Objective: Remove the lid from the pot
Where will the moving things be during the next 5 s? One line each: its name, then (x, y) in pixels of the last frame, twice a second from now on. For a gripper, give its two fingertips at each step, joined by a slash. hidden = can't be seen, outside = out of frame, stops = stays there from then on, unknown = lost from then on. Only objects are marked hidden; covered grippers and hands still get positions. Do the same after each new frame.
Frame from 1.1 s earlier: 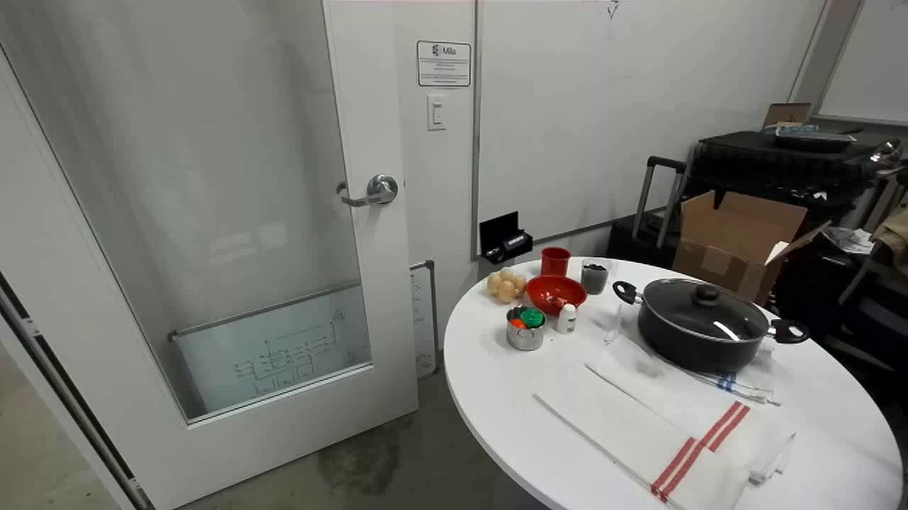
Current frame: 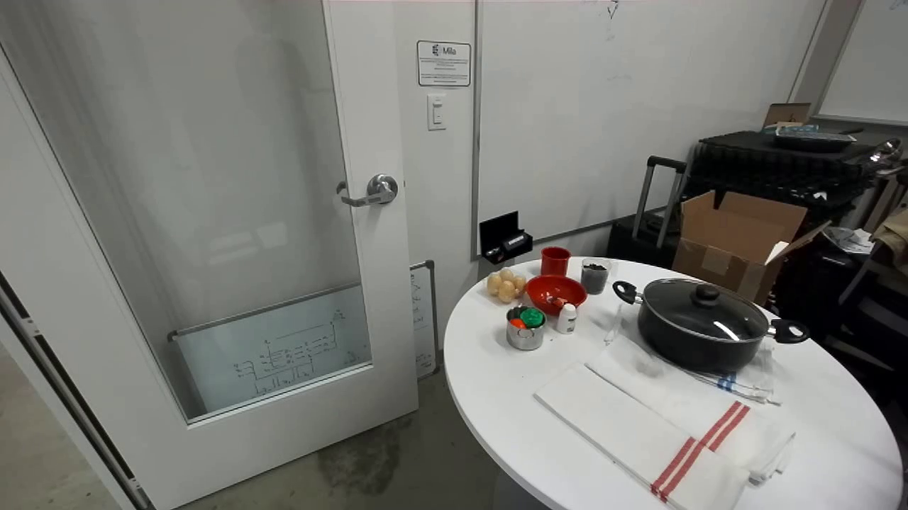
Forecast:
gripper: outside outside (880, 169)/(853, 173) (824, 218)/(794, 224) (780, 243)/(750, 248) (751, 260)/(723, 266) (736, 279)/(709, 285) (732, 289)/(705, 296) (726, 290)/(699, 297) (719, 296)/(704, 300) (717, 296)/(703, 299)

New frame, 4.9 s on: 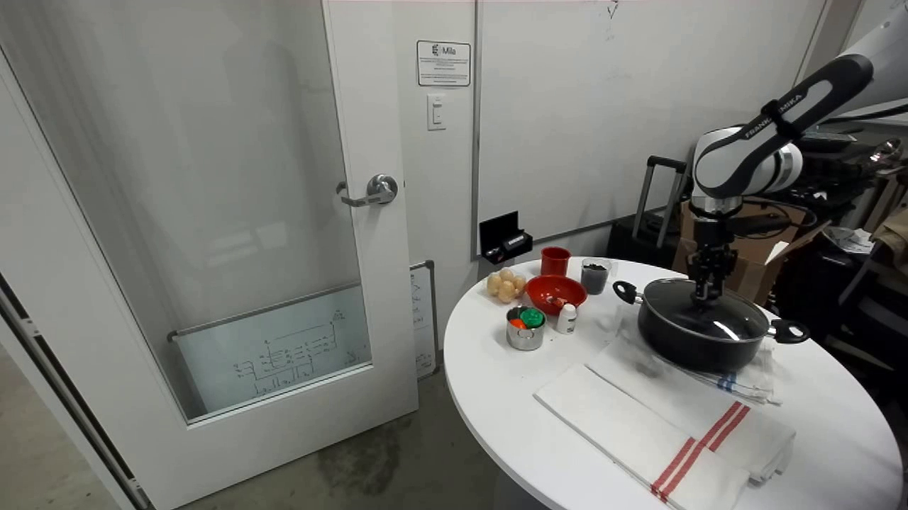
glass lid with black knob: (705, 309) (701, 293) (700, 279) (682, 293) (670, 325) (650, 350) (629, 371) (619, 378) (617, 383) stops
gripper: (718, 296)/(704, 300) (714, 281)/(700, 284) (713, 261)/(700, 264) (690, 272)/(681, 276) (677, 304)/(670, 311) (657, 331)/(649, 338) (638, 350)/(628, 357) (630, 361)/(619, 369) (626, 365)/(614, 374) (625, 364)/(612, 376) (628, 342)/(607, 360)

